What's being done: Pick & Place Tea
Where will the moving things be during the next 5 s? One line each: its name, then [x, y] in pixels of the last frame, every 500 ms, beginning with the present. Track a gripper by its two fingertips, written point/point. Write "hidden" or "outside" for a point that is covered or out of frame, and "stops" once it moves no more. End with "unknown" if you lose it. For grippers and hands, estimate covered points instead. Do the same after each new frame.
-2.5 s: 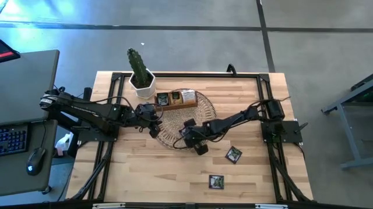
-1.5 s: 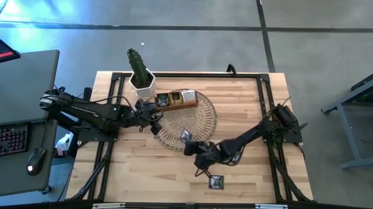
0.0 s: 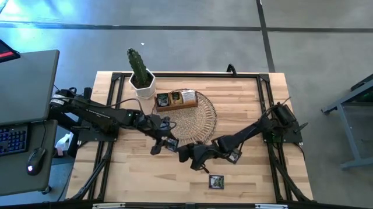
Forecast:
dark green tea packet: [171, 144] [171, 146] [171, 147] [170, 152] [170, 153] [169, 152] [174, 139] [159, 102] [163, 101] stops
robot's left gripper: [176, 141]/[174, 146] [175, 142]/[174, 147] [175, 142]/[174, 148] [174, 146]/[172, 151] [172, 150]/[170, 155] [170, 153]/[170, 153] [173, 139]/[173, 139] [157, 104]/[157, 104] [160, 98]/[160, 98] [161, 99]/[161, 99] [162, 96]/[163, 98]
robot's right gripper: [176, 150]/[176, 150] [175, 152]/[175, 152] [174, 150]/[174, 150] [175, 155]/[175, 155] [175, 156]/[175, 156] [175, 153]/[175, 154] [180, 143]/[179, 141] [186, 121]/[186, 119] [184, 126]/[184, 125] [184, 127]/[184, 126] [184, 129]/[184, 128]

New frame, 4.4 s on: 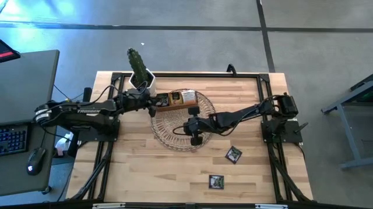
robot's left gripper: [161, 99]/[161, 99] [162, 97]/[163, 98] [161, 95]/[163, 97] [160, 91]/[161, 92] [157, 102]/[157, 102] [162, 111]/[162, 111] [164, 109]/[164, 109] [163, 105]/[163, 105] stops
robot's right gripper: [184, 126]/[184, 125] [184, 129]/[184, 128] [184, 129]/[184, 128] [181, 125]/[181, 125] [176, 129]/[176, 129] [187, 153]/[187, 153] [206, 159]/[205, 156] [229, 145]/[230, 138] [237, 151]/[239, 146] [234, 153]/[236, 148] [232, 151]/[233, 147]

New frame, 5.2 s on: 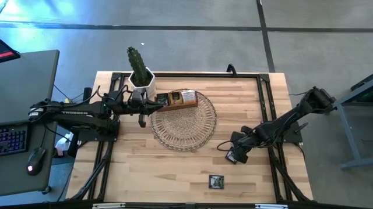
dark green tea packet: [233, 156] [232, 158] [232, 158] [231, 160] [230, 162] [230, 162] [230, 162] [230, 160] [211, 139] [179, 114] [162, 113]
robot's left gripper: [163, 105]/[163, 105] [163, 106]/[163, 106] [164, 106]/[164, 106] [164, 106]/[164, 106] [171, 120]/[171, 120] [176, 116]/[176, 116] [176, 118]/[176, 118] [176, 118]/[176, 118] [173, 113]/[173, 113] [170, 110]/[170, 110] [164, 110]/[164, 110]
robot's right gripper: [235, 150]/[236, 145] [236, 154]/[237, 149] [234, 153]/[235, 149] [231, 153]/[231, 153] [223, 161]/[223, 161] [229, 165]/[228, 159] [230, 163]/[228, 155] [231, 158]/[230, 152] [215, 137]/[215, 136] [181, 104]/[181, 104] [161, 100]/[161, 100]

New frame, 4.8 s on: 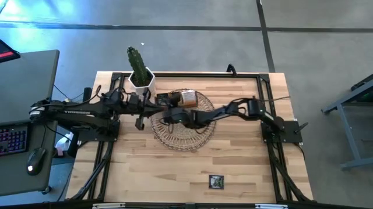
dark green tea packet: [163, 114] [161, 112] [159, 110] [159, 106] [160, 103] stops
robot's right gripper: [166, 100]/[166, 100] [162, 101]/[162, 100] [163, 101]/[163, 98] [165, 106]/[165, 103] [190, 127]/[190, 122] [211, 179]/[209, 173] [215, 196]/[212, 190] [220, 193]/[221, 188] [222, 178]/[224, 175] stops

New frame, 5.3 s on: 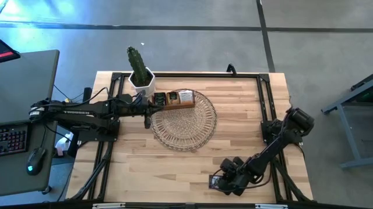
dark green tea packet: [216, 182] [214, 184] [206, 181] [195, 166] [185, 144] [184, 143] [183, 142] [182, 140] [174, 130] [167, 120] [156, 116]
robot's left gripper: [163, 108]/[163, 108] [163, 108]/[163, 108] [163, 108]/[163, 108] [164, 107]/[164, 107] [164, 108]/[164, 108] [173, 122]/[173, 126] [179, 131]/[178, 135] [186, 139]/[185, 144] [184, 141]/[184, 141] [173, 122]/[173, 122] [153, 114]/[153, 114]
robot's right gripper: [221, 179]/[223, 175] [220, 179]/[221, 176] [211, 176]/[211, 176] [200, 162]/[200, 161] [190, 138]/[190, 138] [188, 136]/[188, 136] [185, 135]/[185, 135] [185, 135]/[185, 135] [183, 134]/[183, 134] [187, 119]/[187, 119] [181, 120]/[181, 118]

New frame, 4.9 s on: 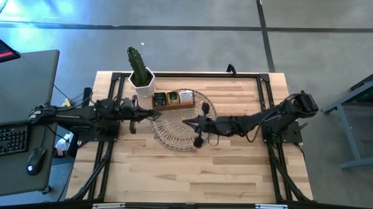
dark green tea packet: [156, 116] [157, 116] [157, 115] [157, 114] [158, 112] [159, 107] [160, 102] stops
robot's left gripper: [154, 113]/[154, 113] [155, 113]/[155, 113] [154, 112]/[154, 112] [155, 111]/[155, 111] [153, 103]/[154, 108] [149, 97]/[152, 102] stops
robot's right gripper: [183, 121]/[184, 121] [167, 116]/[168, 110] [158, 115]/[159, 109] [159, 111]/[159, 110] [163, 110]/[163, 110] [168, 96]/[168, 96] [166, 98]/[166, 98] [162, 96]/[162, 96] [163, 100]/[163, 100] [163, 101]/[163, 101] [162, 97]/[163, 94]

